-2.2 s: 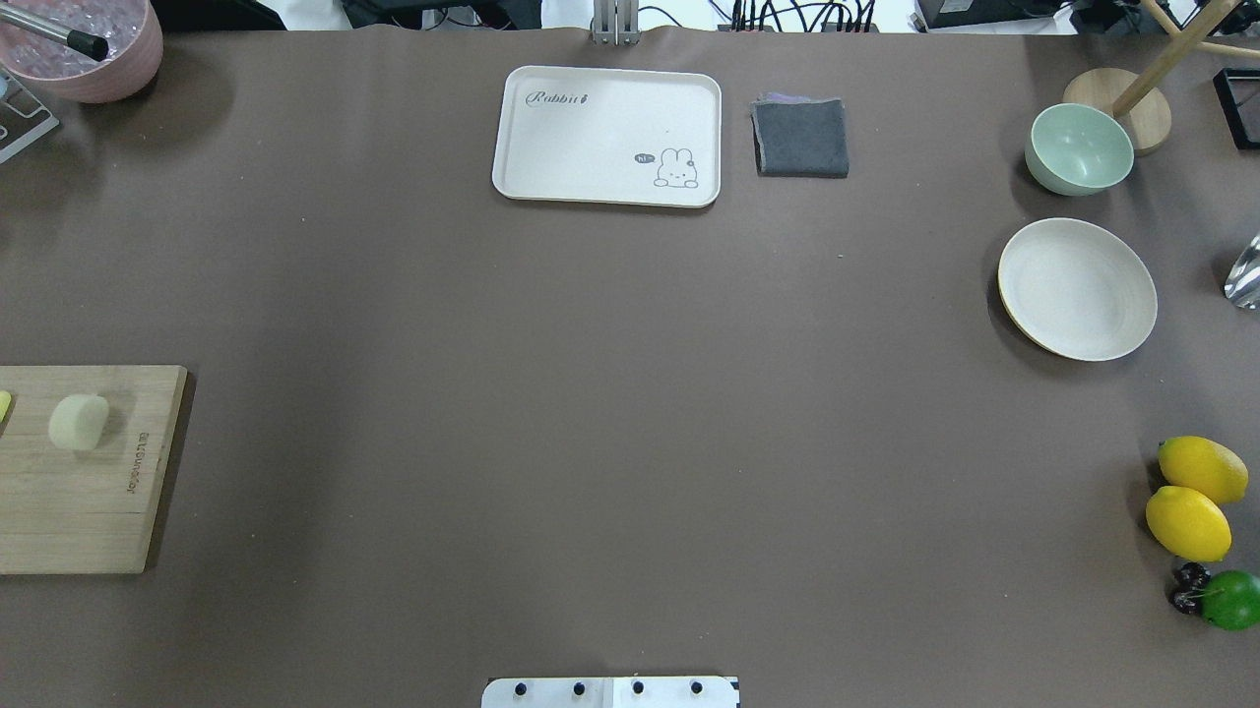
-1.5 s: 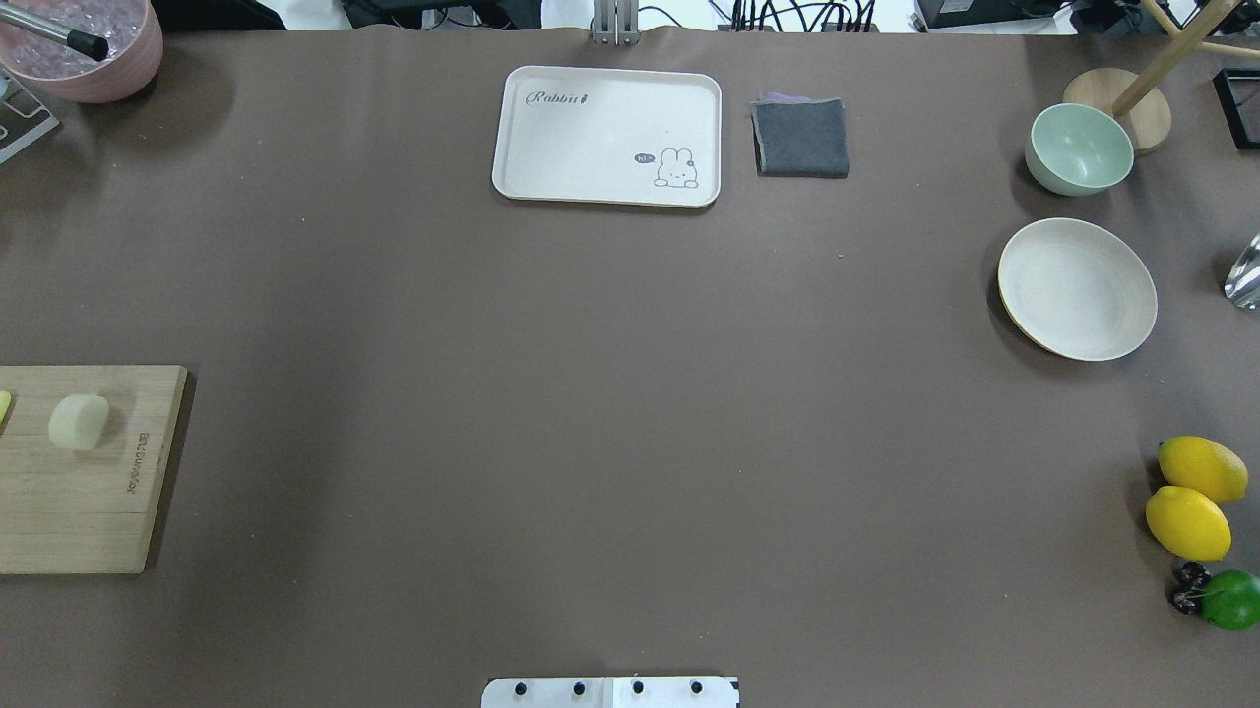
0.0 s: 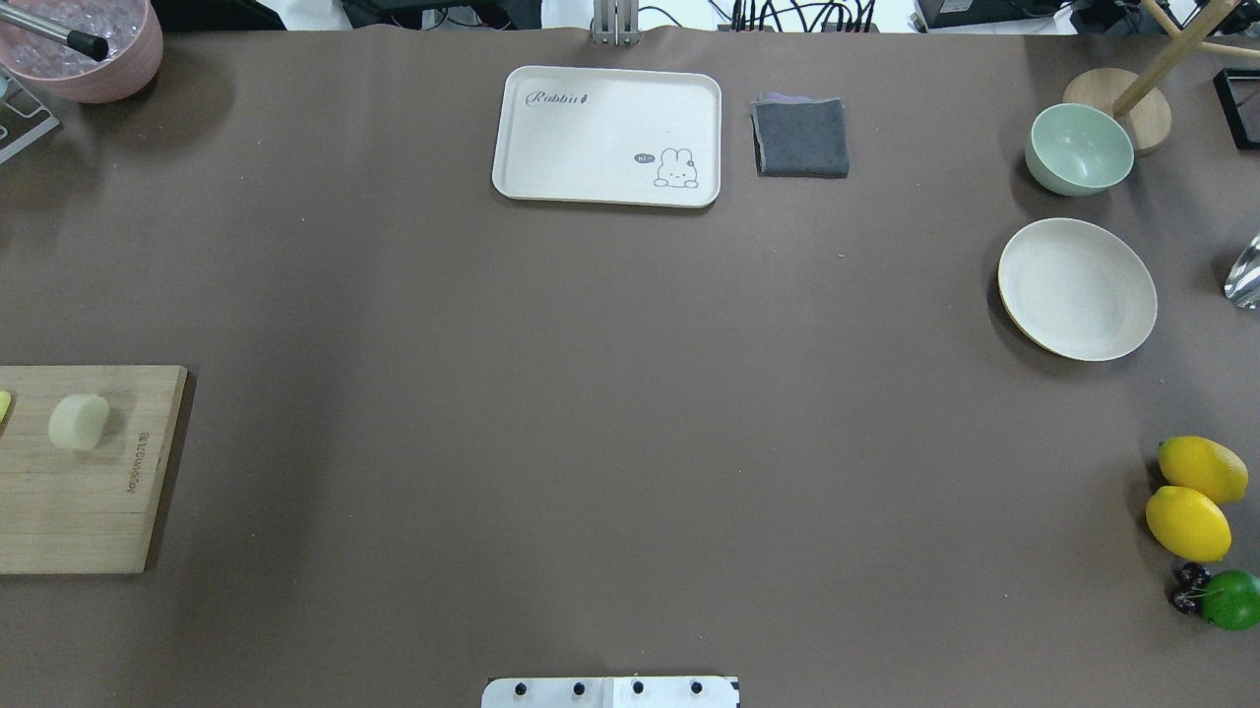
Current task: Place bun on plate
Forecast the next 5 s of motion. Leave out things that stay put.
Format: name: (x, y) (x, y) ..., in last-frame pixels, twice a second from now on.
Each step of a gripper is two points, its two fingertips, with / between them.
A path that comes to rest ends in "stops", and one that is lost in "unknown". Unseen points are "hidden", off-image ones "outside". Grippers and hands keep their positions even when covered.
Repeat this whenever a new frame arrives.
round white plate: (1077, 289) (1077, 289) (1077, 289) (1077, 289) (1077, 289) (1077, 289) (1076, 298) (1059, 302) (1019, 266) (933, 254) (782, 289)
robot's right gripper: outside outside outside (1173, 262)/(1238, 263) (1131, 285)/(1195, 287) (1116, 304)/(1180, 306) (1121, 311)/(1163, 311) (1129, 302)/(1134, 302) (1112, 269)/(1115, 269) (979, 267)/(982, 268) (817, 313)/(820, 314)

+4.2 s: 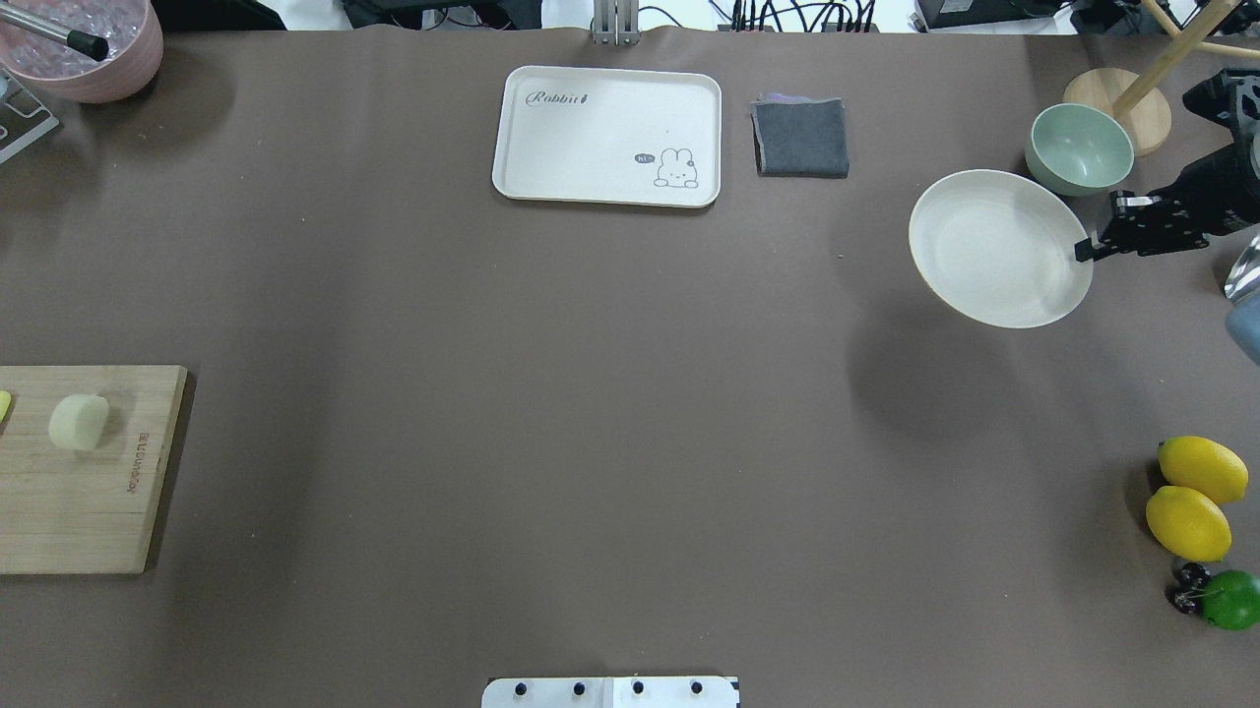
round white plate: (1000, 248) (881, 259) (702, 316) (631, 367) (615, 389) (611, 408) (610, 418) stops
robot's left gripper: outside outside outside outside outside/(34, 322) outside/(59, 341) (7, 353)/(79, 374) (1, 372)/(73, 393) (6, 399)/(76, 421) (28, 418)/(93, 442) (39, 425)/(89, 444)
robot's right gripper: (1075, 256)/(1078, 257) (902, 281)/(905, 282) (765, 336)/(768, 337) (699, 380)/(702, 381) (691, 403)/(694, 404) (688, 419)/(691, 420) (686, 429)/(689, 430) (666, 424)/(706, 434) (667, 371)/(736, 394) (703, 327)/(773, 353) (737, 311)/(807, 336)

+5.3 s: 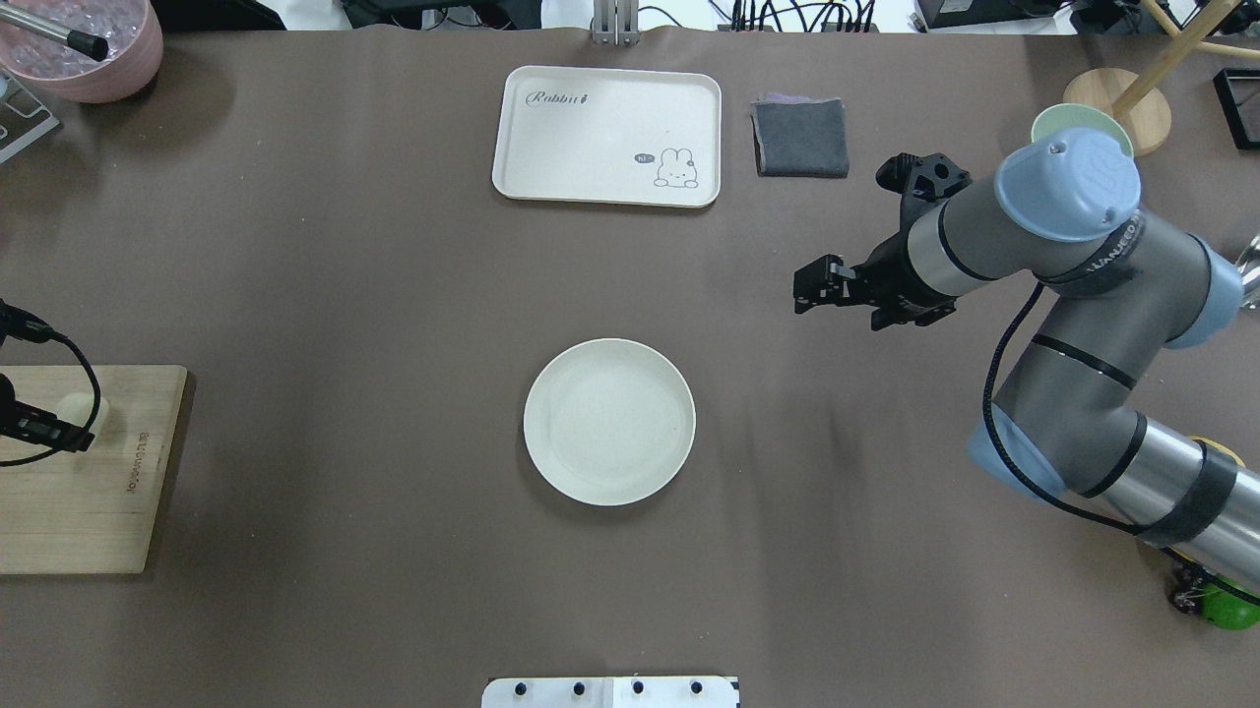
pale steamed bun: (79, 421) (84, 416) (89, 411) (130, 335) (225, 284) (351, 269) (529, 408) (579, 441) (589, 442) stops
robot's left gripper: (50, 428)/(85, 442) (60, 425)/(88, 436) (70, 416)/(90, 423) (103, 347)/(123, 354) (242, 265)/(263, 267) (401, 303)/(424, 302) (524, 433)/(548, 433) (582, 461)/(605, 461) (585, 453)/(607, 453) (575, 455)/(607, 455) (553, 436)/(628, 434)
robot's right gripper: (794, 306)/(864, 322) (908, 302)/(977, 308) (1072, 308)/(1144, 301) outside outside outside outside outside outside stops

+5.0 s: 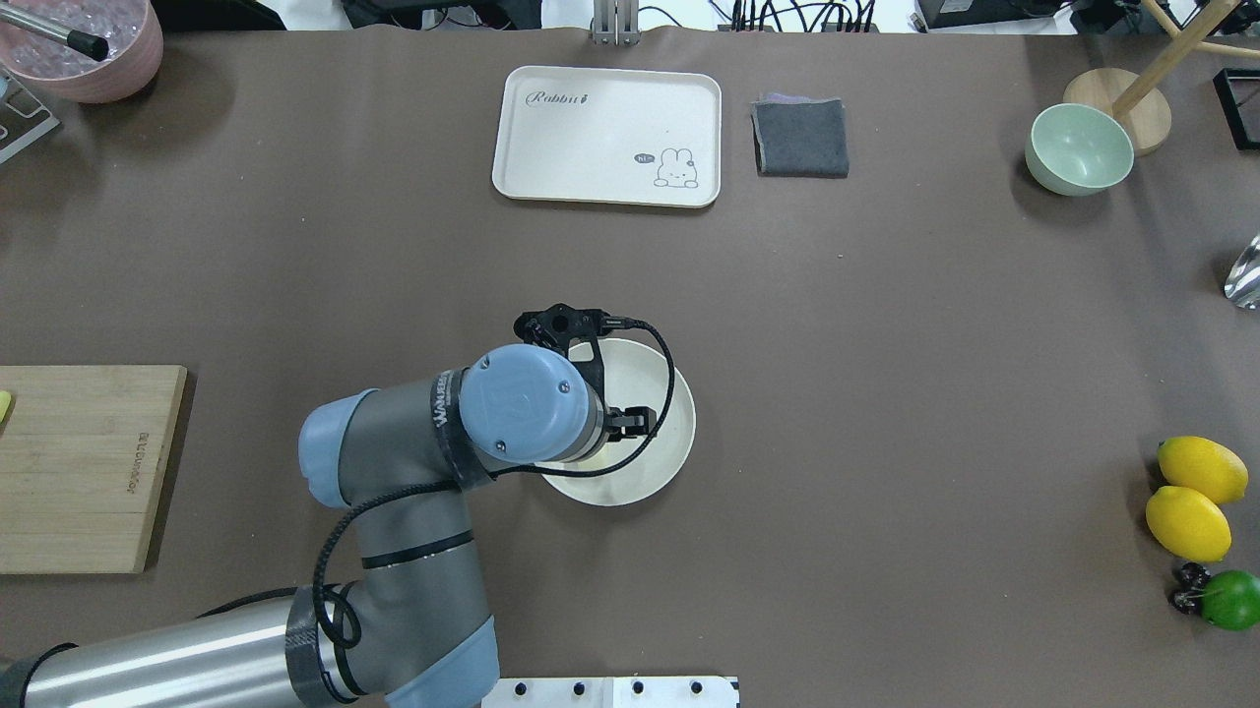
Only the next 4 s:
robot's left gripper: (551, 430)/(626, 428) (428, 310)/(513, 315) (213, 193)/(304, 200) (16, 148)/(114, 165) outside outside outside stops

